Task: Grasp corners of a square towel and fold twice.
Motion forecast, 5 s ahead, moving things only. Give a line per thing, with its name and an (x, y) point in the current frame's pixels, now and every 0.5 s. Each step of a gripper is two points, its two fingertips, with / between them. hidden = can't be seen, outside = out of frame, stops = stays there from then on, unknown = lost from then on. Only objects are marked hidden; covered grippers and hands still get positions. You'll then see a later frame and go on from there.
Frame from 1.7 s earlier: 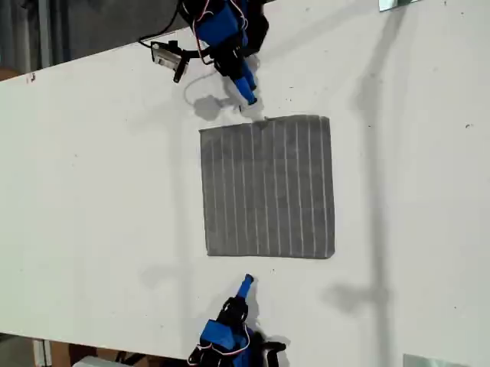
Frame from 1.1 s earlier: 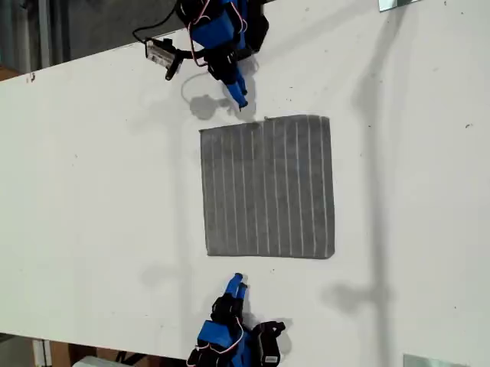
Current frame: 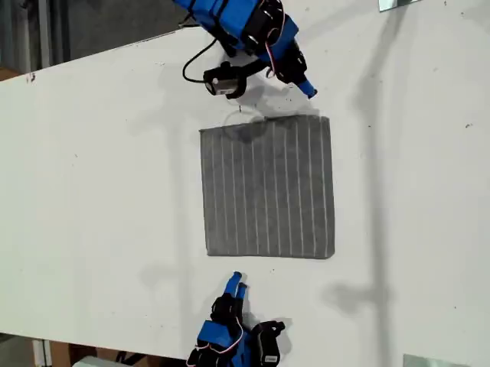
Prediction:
left gripper: (238, 273)/(243, 284) (238, 273)/(243, 284) (239, 273)/(244, 284) (240, 273)/(245, 284) (243, 271)/(249, 282) (261, 267)/(263, 281) (285, 259)/(284, 274) (316, 243)/(315, 254) (327, 238)/(325, 247) (334, 238)/(333, 242) (329, 241)/(329, 244)
right gripper: (314, 95)/(308, 88) (335, 126)/(325, 117) (327, 126)/(320, 119) (318, 124)/(315, 119) (322, 122)/(319, 120) (310, 127)/(308, 124) (302, 130)/(300, 127) stops

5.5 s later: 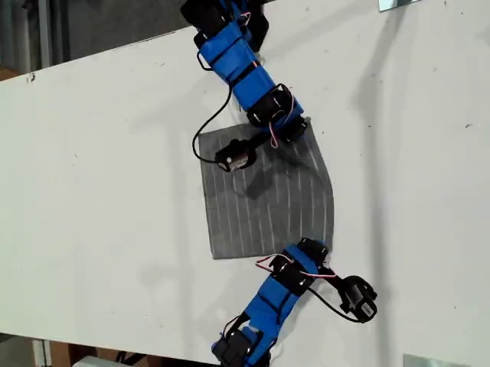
grey striped towel: (266, 190) (254, 189) (234, 190) (225, 193) (222, 194) (224, 192) stops
left gripper: (325, 244)/(325, 246) (291, 248)/(291, 251) (240, 245)/(240, 248) (220, 254)/(220, 257) (215, 256)/(215, 259) (222, 253)/(223, 256) (232, 248)/(232, 257) (233, 244)/(233, 264) (224, 263)/(227, 282) (223, 276)/(230, 291) (222, 276)/(231, 288)
right gripper: (305, 127)/(302, 125) (276, 128)/(274, 124) (232, 131)/(231, 127) (211, 138)/(212, 134) (206, 140)/(206, 137) (215, 135)/(216, 131) (225, 131)/(224, 122) (229, 134)/(222, 112) (222, 130)/(216, 108) (228, 139)/(222, 111) (230, 143)/(226, 120)

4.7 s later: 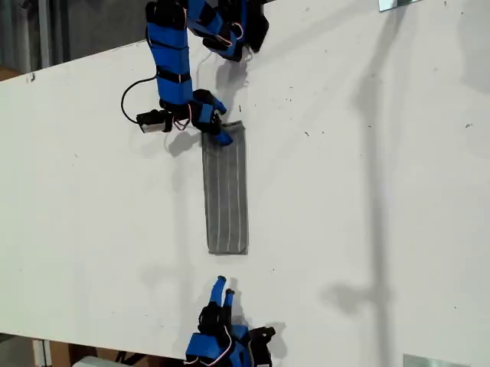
grey striped towel: (226, 188) (225, 185) (221, 167) (211, 135) (207, 132) (210, 149) (210, 152) stops
left gripper: (222, 278)/(230, 291) (222, 275)/(231, 287) (223, 274)/(232, 287) (223, 274)/(232, 287) (225, 272)/(233, 285) (229, 271)/(236, 284) (230, 271)/(237, 284) (231, 271)/(239, 284) (233, 271)/(239, 284) (238, 271)/(243, 285) (248, 273)/(251, 287)
right gripper: (230, 142)/(224, 112) (228, 139)/(224, 120) (216, 122)/(216, 111) (206, 87)/(206, 77) (193, 92)/(192, 80) (195, 144)/(196, 137) (208, 162)/(206, 155) (208, 181)/(202, 169) (215, 144)/(213, 130) (218, 116)/(223, 99) (217, 114)/(226, 96)

